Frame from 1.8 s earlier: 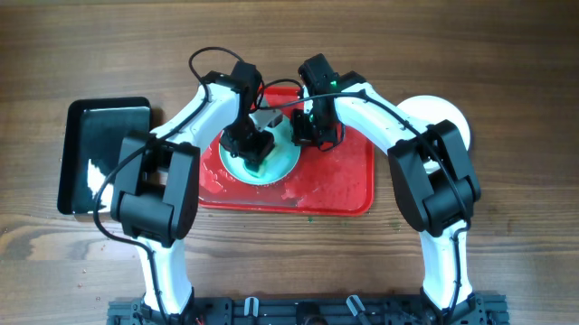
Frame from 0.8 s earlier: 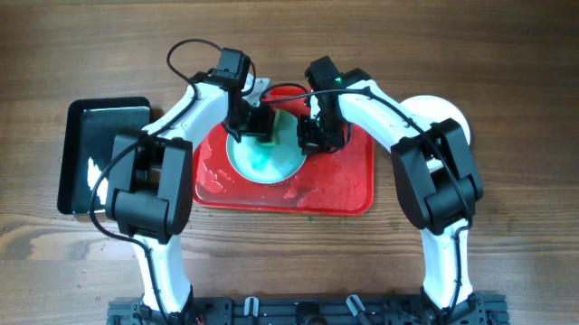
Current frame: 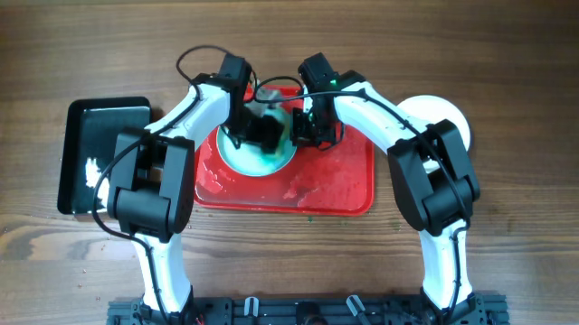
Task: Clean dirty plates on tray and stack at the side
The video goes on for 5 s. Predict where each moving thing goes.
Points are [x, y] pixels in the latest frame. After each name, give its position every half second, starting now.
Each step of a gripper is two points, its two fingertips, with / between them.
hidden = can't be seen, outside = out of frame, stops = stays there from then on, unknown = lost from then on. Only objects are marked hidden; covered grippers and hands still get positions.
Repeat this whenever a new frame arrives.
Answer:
light teal plate: [257, 140] [256, 142] [254, 142] [254, 143] [262, 146] [309, 123] [334, 97] [302, 124] [407, 125] [429, 134] [428, 134]
green sponge: [276, 135] [275, 149] hidden [228, 116] [217, 113] [216, 111] [221, 111] [221, 111] [221, 111] [192, 105] [136, 115]
robot's left gripper: [276, 141]/[276, 141] [239, 149]/[239, 149] [269, 119]/[269, 119] [241, 151]/[242, 151] [204, 108]/[204, 108] [220, 106]/[220, 106] [220, 106]/[220, 106] [220, 106]/[220, 106] [220, 106]/[220, 106] [213, 107]/[213, 107] [131, 111]/[131, 111]
robot's right gripper: [295, 144]/[295, 144] [293, 145]/[293, 145] [294, 143]/[295, 143] [292, 145]/[293, 145] [284, 150]/[285, 150] [357, 108]/[357, 108] [354, 91]/[355, 91] [336, 123]/[336, 123] [460, 127]/[460, 127] [454, 161]/[467, 174] [398, 166]/[398, 166]

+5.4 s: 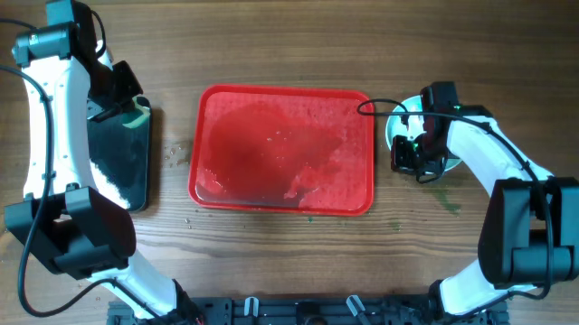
green sponge: [136, 115] [125, 158] [117, 162] stops
robot's left gripper: [131, 111]/[131, 111] [124, 155]/[124, 155] [88, 170]/[121, 138] [64, 112]/[101, 73] [65, 112]/[101, 73] [65, 112]/[101, 73] [48, 88]/[89, 51] [125, 157]/[174, 145] [137, 179]/[183, 166] stops
robot's right gripper: [396, 169]/[396, 169] [390, 131]/[390, 131] [382, 124]/[402, 129] [416, 132]/[469, 126] [399, 160]/[448, 144] [392, 175]/[438, 162] stops

